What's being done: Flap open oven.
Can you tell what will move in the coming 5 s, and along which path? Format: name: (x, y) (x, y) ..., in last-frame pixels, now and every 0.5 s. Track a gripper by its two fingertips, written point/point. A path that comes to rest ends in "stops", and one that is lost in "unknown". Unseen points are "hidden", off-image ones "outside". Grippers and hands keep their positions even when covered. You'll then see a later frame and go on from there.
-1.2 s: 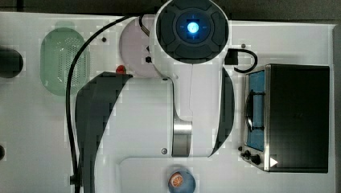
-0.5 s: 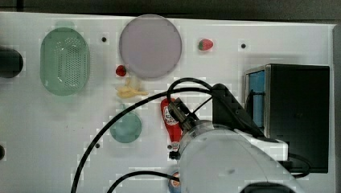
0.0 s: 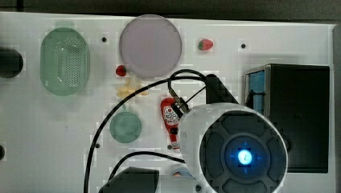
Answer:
blue oven door with black handle: (255, 110) (255, 110) (255, 110) (255, 110) (255, 110) (255, 110) (255, 110) (255, 110) (243, 110) (231, 109) (226, 109)
gripper: (197, 131)/(188, 120) (210, 127)/(200, 119) (258, 119)/(247, 116) (272, 116)/(261, 114) (272, 114)/(262, 113) (266, 116)/(257, 115) (266, 115)/(257, 114) (257, 111)/(248, 112) (240, 107)/(231, 107) (214, 109)/(207, 109) (210, 111)/(203, 111)

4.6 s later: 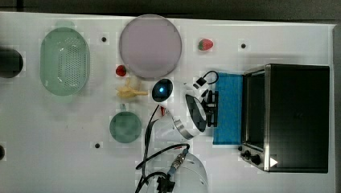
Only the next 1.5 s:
gripper: (212, 111)/(205, 111) (210, 111)/(203, 112) (206, 110)/(199, 109) (187, 94)/(180, 91)

